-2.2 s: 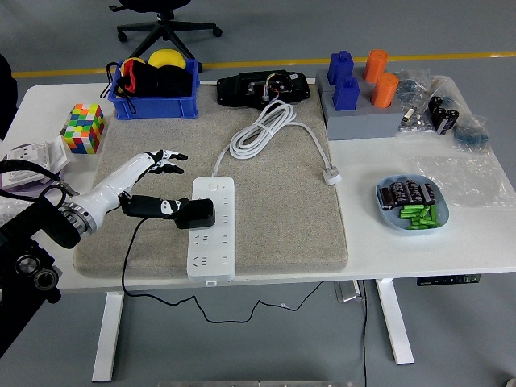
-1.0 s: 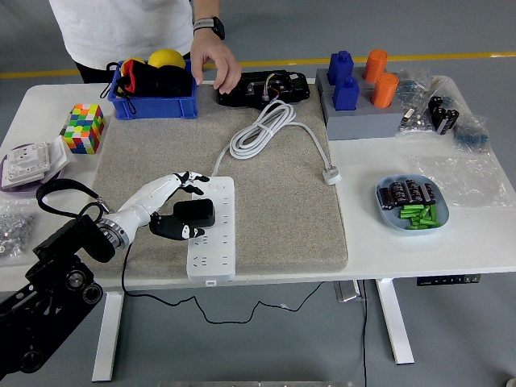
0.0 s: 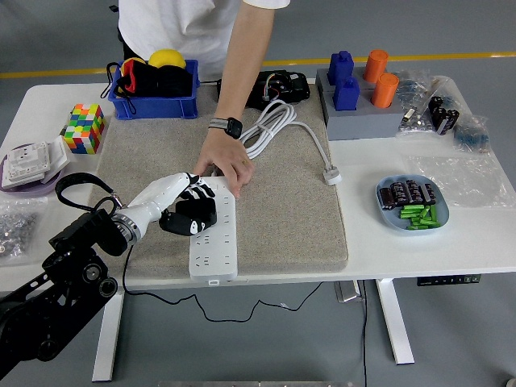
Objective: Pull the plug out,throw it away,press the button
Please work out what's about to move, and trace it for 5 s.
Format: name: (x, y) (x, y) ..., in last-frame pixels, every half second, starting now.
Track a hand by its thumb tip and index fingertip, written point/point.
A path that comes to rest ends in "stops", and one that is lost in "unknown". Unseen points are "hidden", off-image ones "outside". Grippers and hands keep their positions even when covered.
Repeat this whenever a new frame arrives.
black power adapter: (196, 213) (198, 205) (190, 187) (158, 179) (154, 188) (147, 189) (147, 189) hidden hidden hidden hidden
black and white robot hand: (210, 223)/(214, 195) (212, 214)/(216, 188) (203, 196)/(206, 170) (172, 186)/(171, 158) (175, 190)/(173, 153) (190, 188)/(191, 149) (202, 184)/(211, 169) (195, 180)/(207, 182) (198, 184)/(209, 187) (202, 185)/(213, 189) (205, 185)/(216, 189)
human hand with wristwatch on the right: (196, 177)/(238, 197) (198, 174)/(238, 196) (198, 175)/(236, 198) (201, 174)/(236, 195) (210, 171)/(237, 191) stops
human hand on the left: outside (63, 2)/(53, 5) (68, 11)/(58, 16) (76, 16)/(68, 21) (82, 21)/(74, 27) (87, 25)/(81, 31) (91, 27)/(86, 33) (93, 29)/(89, 35) stops

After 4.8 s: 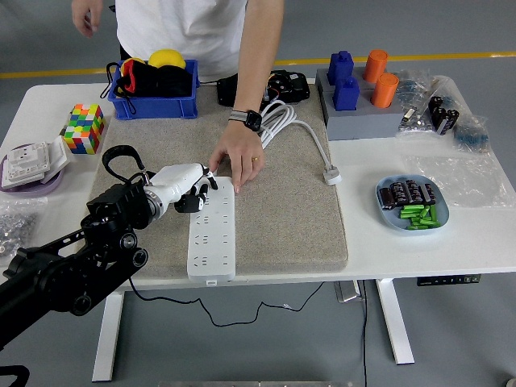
black and white robot hand: (206, 185)/(216, 189) (204, 185)/(216, 189) (204, 185)/(216, 189) (202, 181)/(213, 185) (203, 183)/(214, 187) (203, 184)/(214, 188) (204, 159)/(217, 162) (144, 130)/(148, 107) (106, 119)/(83, 88) (107, 123)/(85, 94) (117, 123)/(97, 92)
human hand with wristwatch on the right: (210, 172)/(237, 192) (210, 172)/(237, 192) (210, 172)/(237, 193) (210, 172)/(236, 192) (210, 172)/(237, 192) (210, 172)/(237, 192) (210, 173)/(236, 192) (210, 85)/(232, 91) (113, 11)/(107, 22) outside outside

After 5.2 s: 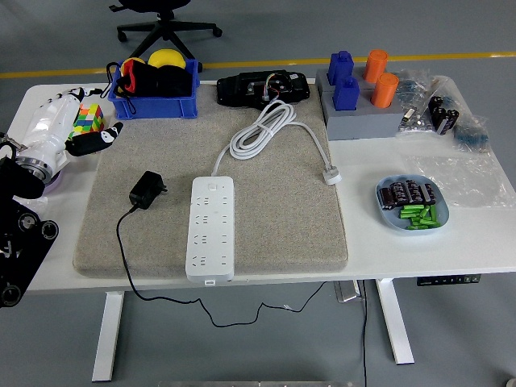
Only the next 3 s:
robot's left hand: (99, 106) (103, 105) (99, 104) (99, 111) (100, 109) (97, 109) (95, 94)

